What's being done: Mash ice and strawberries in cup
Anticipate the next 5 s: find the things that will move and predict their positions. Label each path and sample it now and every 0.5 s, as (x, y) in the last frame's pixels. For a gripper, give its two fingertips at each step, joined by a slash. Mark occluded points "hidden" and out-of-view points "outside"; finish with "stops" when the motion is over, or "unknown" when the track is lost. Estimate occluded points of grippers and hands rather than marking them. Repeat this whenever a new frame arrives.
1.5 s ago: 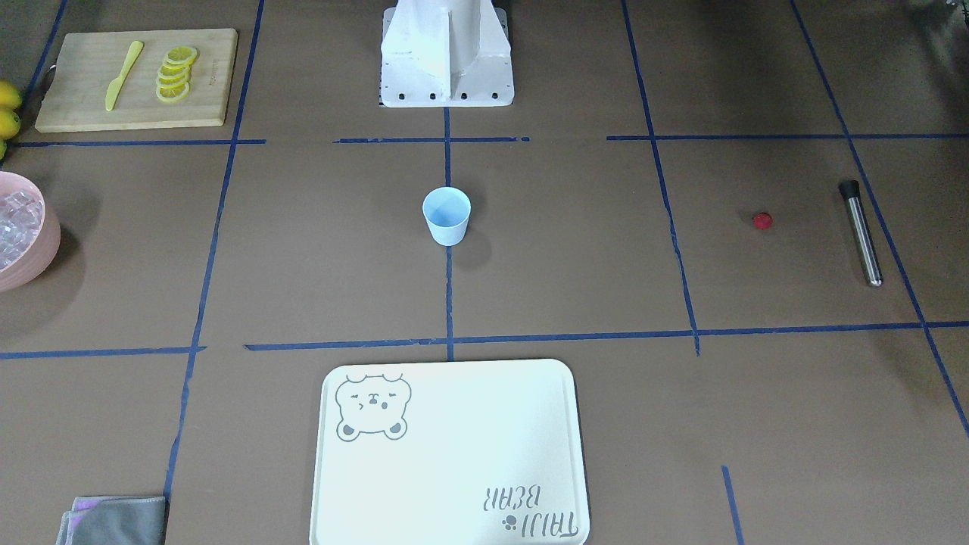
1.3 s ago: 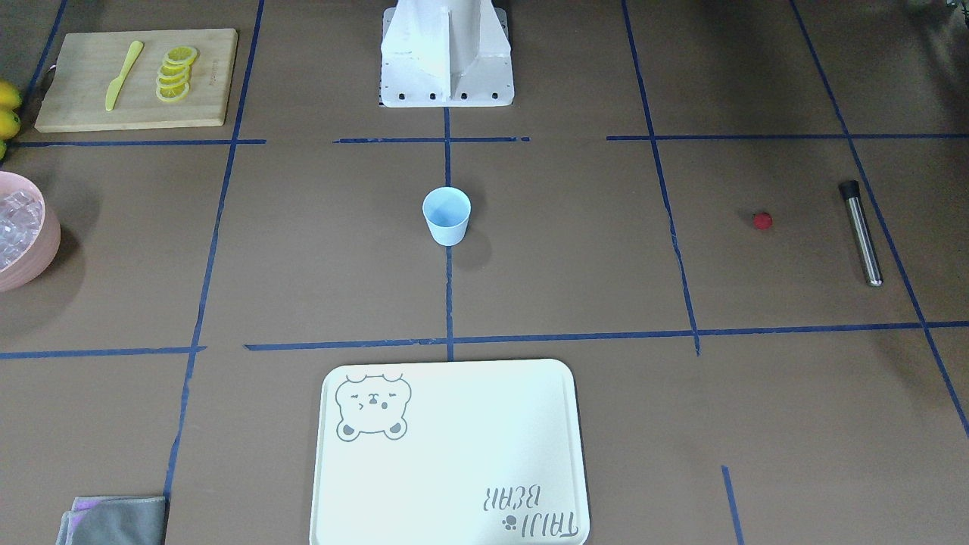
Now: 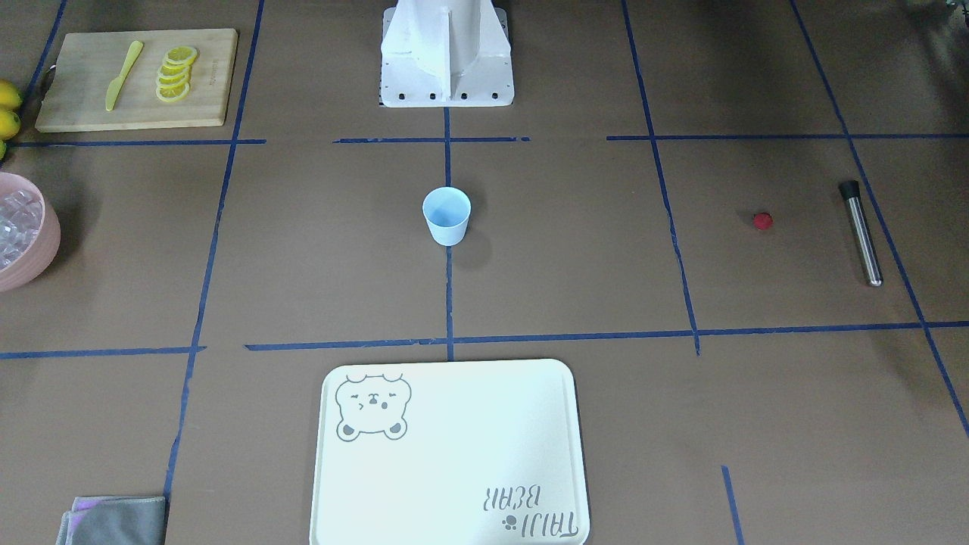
robot's right gripper: outside outside outside outside outside outside outside (1, 246)/outside (5, 246)/outside (1, 247)/outside outside

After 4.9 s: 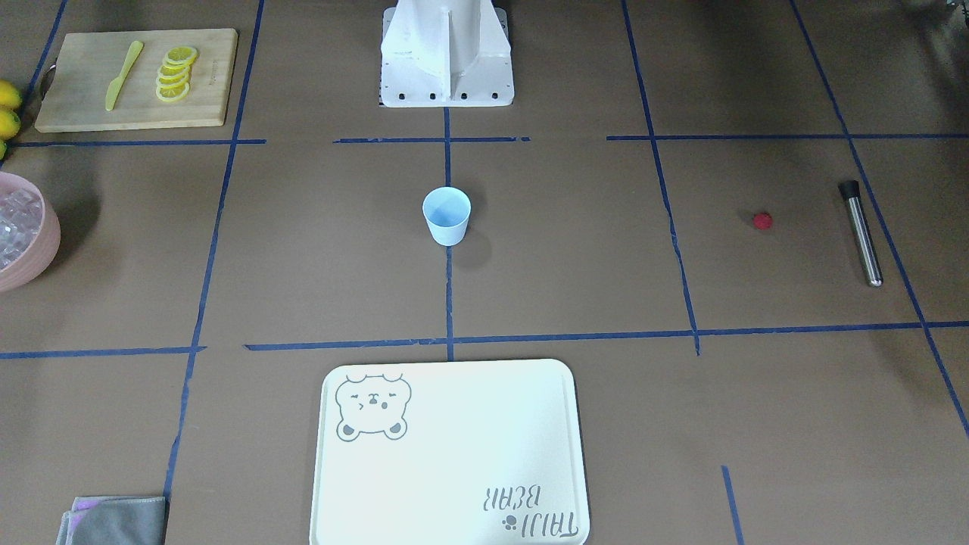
clear ice cube: hidden hidden hidden (203, 244) (349, 218) (408, 204) (435, 198) (443, 195) (445, 195) hidden hidden
robot's right gripper: outside outside (24, 249)/(1, 251) (234, 242)/(214, 244) (373, 210)/(353, 211) (423, 202)/(404, 203) (450, 197)/(432, 199) (456, 194)/(438, 196) (458, 194)/(439, 195) (472, 192)/(420, 196) (444, 185)/(386, 191)

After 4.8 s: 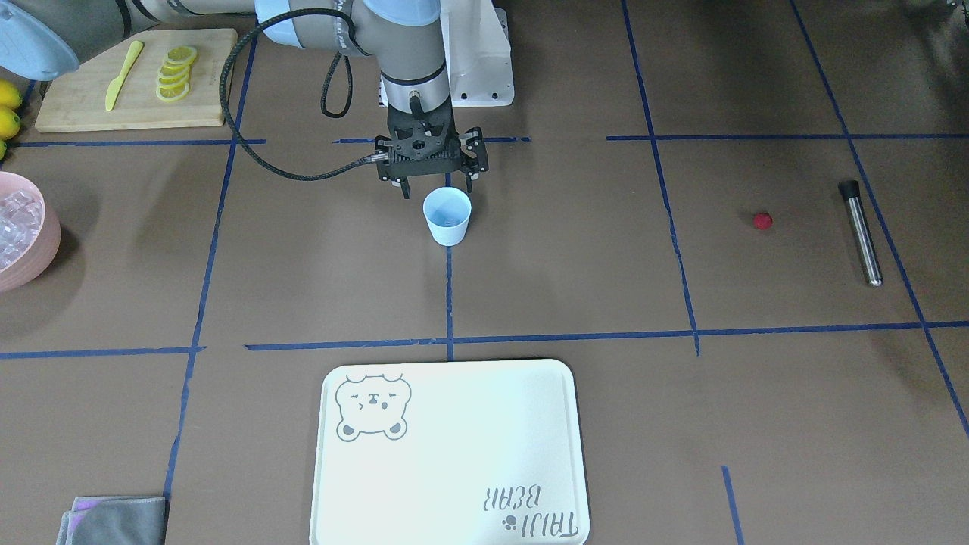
robot's left gripper: outside outside outside outside (964, 206)/(905, 200) (910, 211)/(854, 208) (887, 216)/(832, 215) stops
robot's right gripper: (469, 190)/(412, 195) (389, 182)/(328, 188) (239, 179)/(171, 188) (95, 177)/(20, 193) (34, 179)/outside (26, 203)/outside (22, 211)/outside (14, 214)/outside (13, 218)/outside (16, 219)/outside (24, 220)/outside

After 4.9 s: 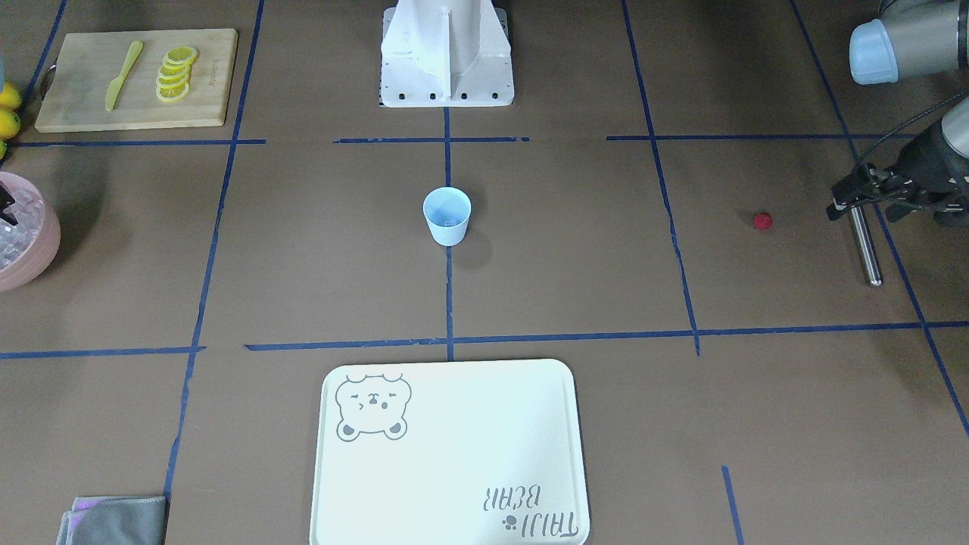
robot's right gripper: (23, 220)/outside (25, 221)/outside (25, 223)/outside (26, 223)/outside (30, 221)/outside (29, 220)/outside (28, 219)/outside (24, 224)/(6, 233) (23, 220)/(4, 230) (40, 212)/(19, 223) (176, 221)/(156, 230)

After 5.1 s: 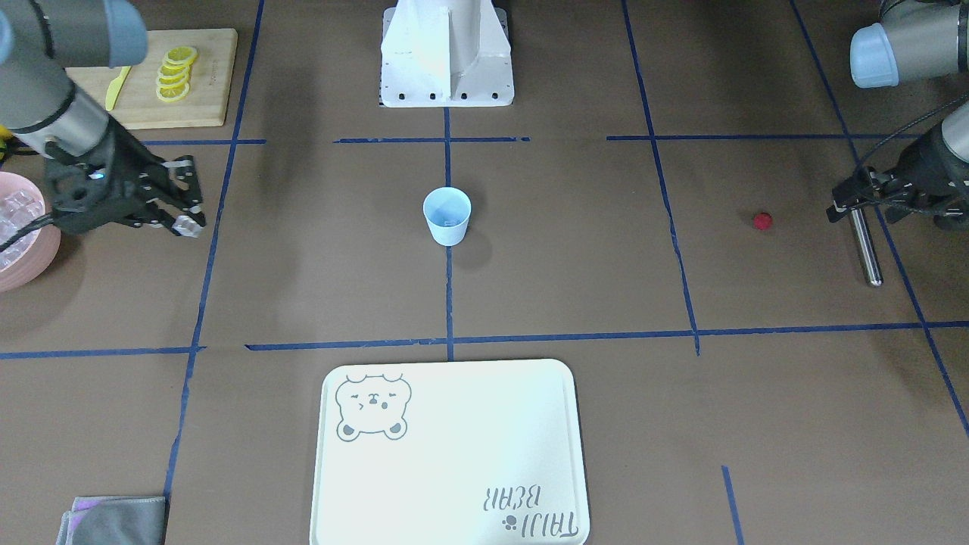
clear ice cube: (188, 226) (318, 202) (413, 188) (433, 192) hidden hidden hidden hidden hidden hidden hidden
robot's right gripper: (201, 221)/(181, 229) (363, 200)/(344, 203) (432, 190)/(413, 191) (449, 194)/(430, 196) (456, 196)/(438, 197) (463, 193)/(436, 195) (474, 186)/(423, 190) (410, 167)/(348, 172) (252, 155)/(182, 165) (101, 155)/(28, 174) (10, 164)/outside

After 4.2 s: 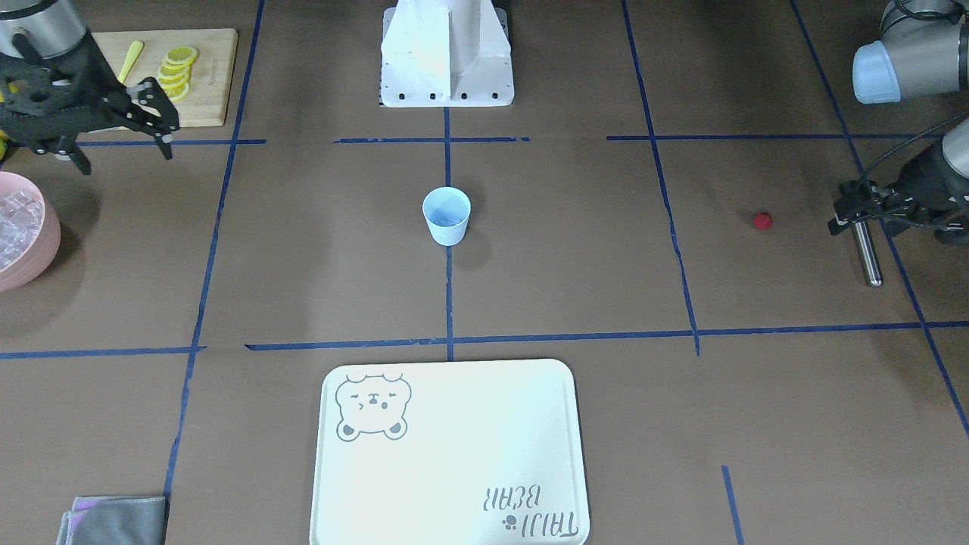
robot's right gripper: (179, 155)/(106, 168) (51, 158)/outside (1, 170)/outside outside outside outside outside outside (3, 212)/outside stops

